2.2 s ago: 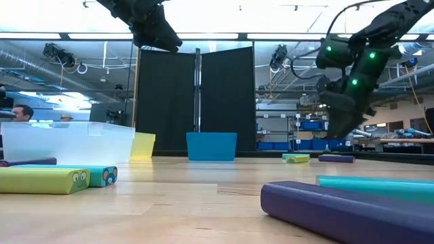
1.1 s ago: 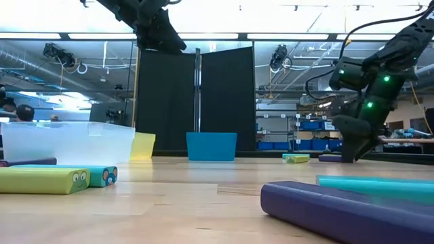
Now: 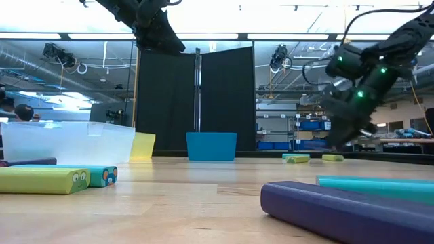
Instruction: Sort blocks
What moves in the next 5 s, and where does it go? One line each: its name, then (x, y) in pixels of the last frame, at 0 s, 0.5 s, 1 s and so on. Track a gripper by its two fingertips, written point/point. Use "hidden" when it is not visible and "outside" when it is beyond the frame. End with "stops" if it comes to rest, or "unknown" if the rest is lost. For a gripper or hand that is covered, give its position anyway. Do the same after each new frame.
purple block: (319, 144) (255, 79) hidden hidden hidden hidden hidden hidden hidden hidden hidden
robot's left gripper: (181, 55)/(185, 50) (184, 50)/(189, 45) (182, 53)/(187, 48) (178, 57)/(184, 52) (210, 76)/(218, 70) (269, 103)/(280, 98) (284, 131)/(296, 127) (291, 143)/(309, 140) (294, 154)/(313, 152) (295, 164)/(311, 163) (296, 166)/(302, 166)
robot's right gripper: (324, 149)/(329, 151) (256, 85)/(259, 90) (217, 106)/(224, 112) (238, 62)/(245, 70) (285, 57)/(291, 67) (292, 51)/(295, 63) (308, 37)/(310, 49) (308, 41)/(311, 52) stops

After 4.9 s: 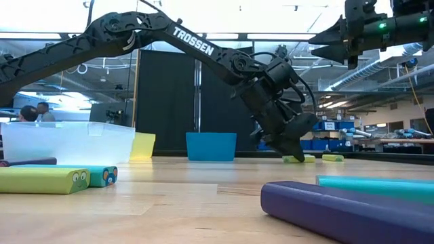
yellow-green block: (299, 159) (304, 159) (309, 119) (290, 88) (292, 73) (307, 61) (262, 77) (166, 100) (130, 115) hidden hidden
robot's left gripper: (296, 166)/(302, 166) (302, 159)/(308, 159) (302, 117)/(308, 117) (276, 95)/(281, 95) (289, 73)/(294, 73) (303, 63)/(308, 61) (257, 79)/(262, 77) (155, 104)/(161, 103) (124, 116)/(132, 117) (122, 114)/(134, 116) (143, 81)/(155, 80)
robot's right gripper: (308, 42)/(311, 53) (308, 42)/(311, 53) (318, 14)/(320, 27) (324, 8)/(325, 21) (323, 13)/(324, 25) (325, 11)/(326, 23) (327, 9)/(328, 21) (327, 9)/(329, 22) (324, 13)/(325, 27) (312, 24)/(312, 38) (299, 67)/(306, 73)

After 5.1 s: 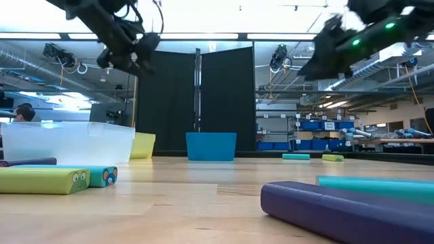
teal block: (296, 157) (296, 157) (298, 157) (305, 157) (298, 150) (269, 118) (233, 86) (170, 66) (106, 89) hidden hidden
robot's left gripper: (145, 76)/(156, 73) (153, 69)/(163, 64) (154, 67)/(165, 61) (154, 67)/(165, 61) (154, 67)/(164, 61) (154, 67)/(164, 62) (160, 47)/(171, 41) (149, 20)/(159, 11) (144, 17)/(153, 8) (144, 19)/(153, 10) (144, 24)/(153, 15)
robot's right gripper: (296, 76)/(304, 81) (290, 127)/(297, 127) (290, 152)/(295, 150) (295, 163)/(299, 162) (295, 164)/(297, 163) (281, 133)/(283, 135) (221, 71)/(221, 76) (156, 47)/(158, 54) (90, 65)/(93, 73) (86, 64)/(92, 80) (159, 52)/(163, 63)

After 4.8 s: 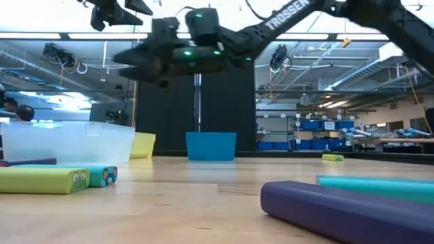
teal block: (383, 190) (383, 190) (383, 190) (383, 190) (383, 190) (383, 190) (383, 190) (383, 190) (383, 190) (382, 183) (376, 147)
robot's left gripper: (144, 23)/(153, 14) (159, 41)/(167, 33) (198, 67)/(204, 56) (241, 57)/(236, 44) (304, 74)/(295, 60) (347, 135)/(345, 127) (374, 136)/(398, 136) (393, 173)/outside (394, 196)/outside (395, 216)/outside (401, 224)/(417, 240)
robot's right gripper: (115, 55)/(120, 69) (217, 54)/(223, 64) (281, 41)/(285, 51) (294, 38)/(298, 46) (305, 27)/(309, 35) (306, 29)/(309, 38) (308, 20)/(308, 32) (309, 19)/(309, 30) (311, 14)/(309, 27) stops

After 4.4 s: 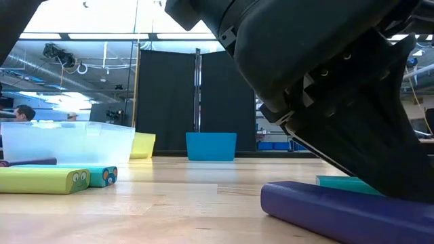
teal block: (383, 190) (377, 154) (371, 118) (365, 83) (283, 62) (169, 80) (102, 105) (76, 125) hidden hidden hidden
robot's left gripper: (397, 211)/outside (401, 223)/(420, 240) (411, 191)/(428, 204) (368, 86)/(375, 87) (293, 59)/(295, 58) (169, 85)/(169, 86) (96, 114)/(94, 117) (84, 132)/(83, 135) (94, 125)/(95, 129) (141, 77)/(144, 75) (152, 65)/(154, 61)
robot's right gripper: (311, 13)/(310, 26) (311, 15)/(310, 27) (311, 15)/(310, 27) (315, 10)/(316, 21) (323, 2)/(325, 13) (322, 9)/(326, 19) (321, 16)/(326, 24) (317, 19)/(322, 28) (305, 23)/(308, 35) outside/(274, 10) outside/(244, 21)

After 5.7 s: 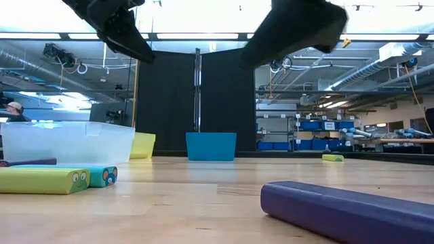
purple block: (356, 217) (356, 217) (356, 217) (358, 216) (355, 207) (341, 190) (327, 173) (267, 119) (207, 74) (213, 87) (219, 110)
robot's left gripper: (155, 62)/(156, 58) (155, 62)/(156, 57) (156, 61)/(157, 56) (156, 61)/(157, 56) (156, 61)/(156, 56) (156, 61)/(156, 56) (156, 61)/(156, 56) (158, 59)/(159, 53) (175, 25)/(180, 7) outside outside
robot's right gripper: outside/(240, 70) (293, 23)/(313, 95) (333, 158)/(348, 182) outside/(367, 243) outside outside (312, 206)/(317, 198) (239, 127)/(248, 126) (197, 76)/(206, 77) (204, 90)/(211, 89) (212, 109)/(218, 109)

